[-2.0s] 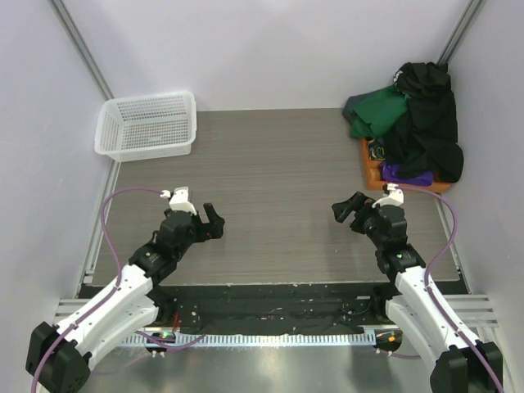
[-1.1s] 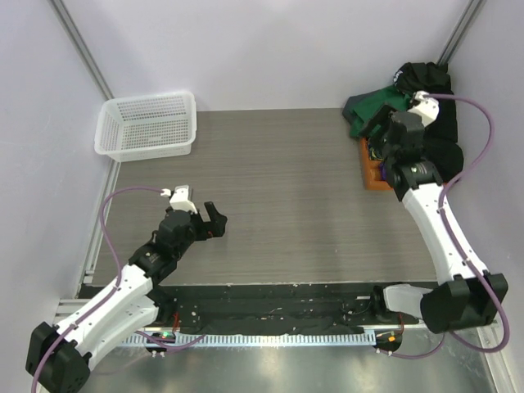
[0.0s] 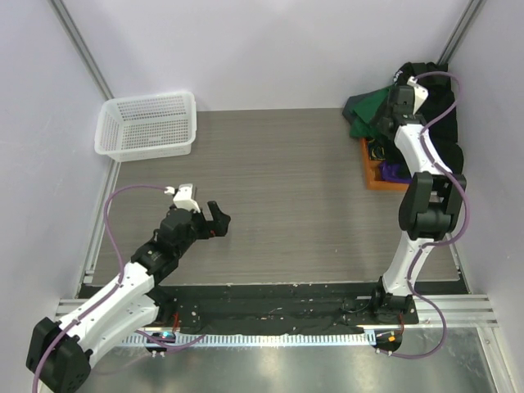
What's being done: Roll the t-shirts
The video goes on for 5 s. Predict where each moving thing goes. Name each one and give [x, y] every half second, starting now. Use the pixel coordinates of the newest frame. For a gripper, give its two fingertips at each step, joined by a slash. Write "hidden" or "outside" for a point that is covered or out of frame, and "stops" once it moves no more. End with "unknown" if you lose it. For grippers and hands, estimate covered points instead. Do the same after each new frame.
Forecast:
green t-shirt: [379, 112] [378, 114] [366, 116] [316, 128] [271, 202] stops
robot's left gripper: [203, 218]/[229, 216] [205, 219]/[231, 218] [205, 219]/[231, 218] [203, 215]/[228, 214] [207, 218]/[232, 218] [221, 225]/[242, 225] [231, 226]/[250, 228] [236, 227]/[255, 229] [250, 225]/[256, 226] [245, 225]/[258, 226] [248, 222]/[248, 222]
robot's right gripper: [377, 124]/[394, 134] [378, 126]/[379, 127] [370, 93]/[371, 93] [301, 101]/[301, 101] [305, 184]/[316, 186] [294, 226]/[306, 224] [277, 246]/[294, 241] [281, 239]/[287, 237] [283, 243]/[296, 240] [283, 241]/[288, 240] [299, 236]/[299, 236]

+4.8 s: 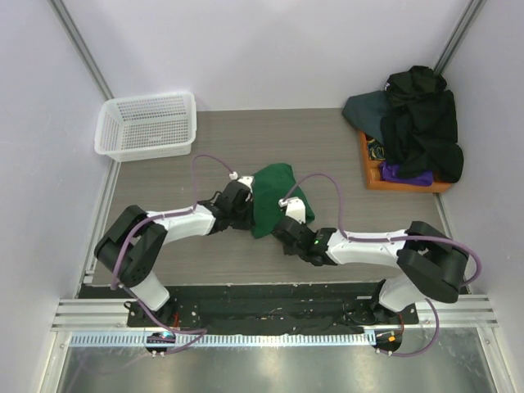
green t-shirt: [276, 201] [272, 205] [269, 225] [273, 238] [278, 241] [279, 241] [273, 239] [268, 238] [264, 240] [268, 228] [273, 219]
robot's left gripper: [253, 225]/[254, 225] [241, 203]/[241, 203] [193, 173]/[196, 172] [207, 212]/[227, 212] [217, 248]/[236, 251] [219, 261]/[221, 261] [217, 228]/[218, 228] [182, 222]/[182, 221] [188, 221]/[188, 221] [207, 183]/[207, 183] [197, 176]/[213, 168]
robot's right gripper: [287, 241]/[287, 241] [321, 217]/[321, 217] [345, 179]/[345, 179] [319, 189]/[319, 189] [318, 190]/[318, 190] [326, 196]/[326, 196] [339, 199]/[339, 199] [370, 195]/[370, 195] [331, 198]/[331, 198] [326, 154]/[326, 154] [327, 162]/[343, 167]

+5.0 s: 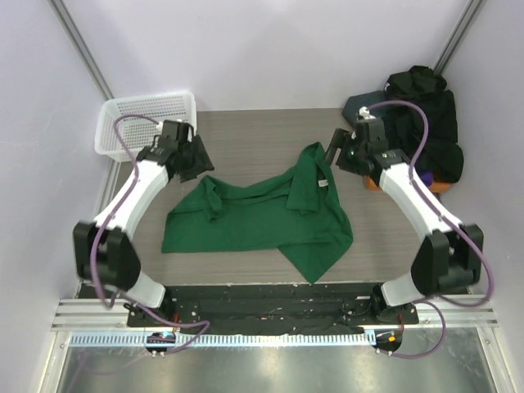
robot's left gripper: [197, 175]/[213, 167] [190, 215]/[204, 207] [189, 215]/[204, 207] [190, 214]/[204, 206] [190, 213]/[204, 206] [193, 214]/[207, 207] [207, 220]/[223, 214] [212, 198]/[212, 198] [191, 192]/[191, 192] [181, 180]/[181, 180] [169, 177]/[178, 169]
robot's right gripper: [324, 160]/[344, 166] [298, 187]/[310, 188] [286, 199]/[298, 197] [286, 203]/[297, 201] [295, 201]/[297, 201] [304, 195]/[304, 195] [320, 172]/[320, 172] [317, 179]/[317, 179] [356, 163]/[356, 163] [350, 158]/[350, 158] [346, 154]/[346, 154]

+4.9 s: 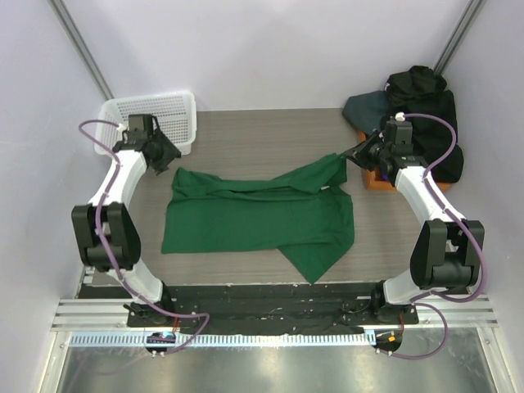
green t-shirt: [269, 214] [269, 214] [269, 214] [269, 213] [280, 204] [301, 187] [291, 156] [282, 126] [295, 96] [292, 156] [290, 191]
robot's left gripper: [169, 167]/[180, 156] [173, 197]/[181, 189] [176, 192]/[184, 185] [180, 186]/[180, 186] [159, 152]/[160, 152] [123, 143]/[123, 143] [145, 93]/[145, 93] [167, 39]/[168, 39] [198, 105]/[198, 105] [196, 196]/[197, 196] [192, 217]/[192, 217]
robot's right gripper: [347, 155]/[347, 155] [345, 151]/[345, 151] [344, 152]/[344, 152] [344, 152]/[344, 152] [354, 123]/[354, 123] [447, 119]/[447, 119] [436, 47]/[436, 47] [422, 13]/[422, 13] [402, 91]/[402, 91] [371, 192]/[371, 192] [366, 215]/[366, 215]

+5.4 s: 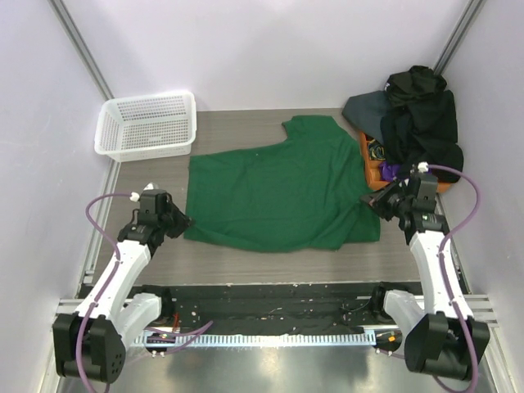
green t-shirt: [290, 191] [289, 184] [288, 180] [288, 179] stops
robot's left gripper: [192, 221]/[192, 221] [185, 209]/[185, 209] [186, 205]/[186, 205] [185, 200]/[185, 199] [186, 198]/[186, 198] [188, 196]/[188, 196] [190, 193]/[190, 193] [189, 193]/[190, 193] [177, 192]/[186, 181] [181, 227]/[187, 218] [182, 230]/[188, 221]
robot's right gripper: [362, 199]/[362, 199] [363, 176]/[363, 176] [360, 161]/[360, 161] [357, 153]/[357, 153] [353, 148]/[353, 148] [352, 145]/[352, 145] [350, 143]/[350, 143] [343, 132]/[357, 143] [355, 165]/[367, 176] [360, 204]/[367, 212] [360, 205]/[366, 214]

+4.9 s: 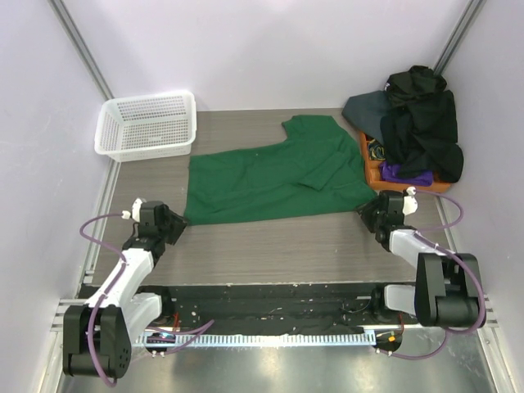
green t-shirt: [287, 174] [287, 174] [287, 175] [284, 177] [277, 182] [274, 185] [274, 185] [274, 182] [273, 169] [263, 175] [267, 156]
robot's left gripper: [181, 229]/[187, 220] [184, 231]/[188, 224] [185, 226]/[189, 219] [185, 220]/[185, 220] [168, 217]/[168, 217] [171, 227]/[171, 227] [171, 227]/[171, 227] [168, 217]/[168, 217] [146, 159]/[146, 159] [114, 139]/[114, 138] [138, 126]/[138, 126]
robot's right gripper: [359, 207]/[365, 216] [366, 207]/[366, 207] [366, 203]/[366, 203] [365, 200]/[365, 200] [364, 203]/[369, 210] [358, 222]/[363, 230] [359, 214]/[359, 215] [364, 201]/[364, 201] [386, 126]/[386, 126] [420, 111]/[420, 111] [388, 83]/[388, 83]

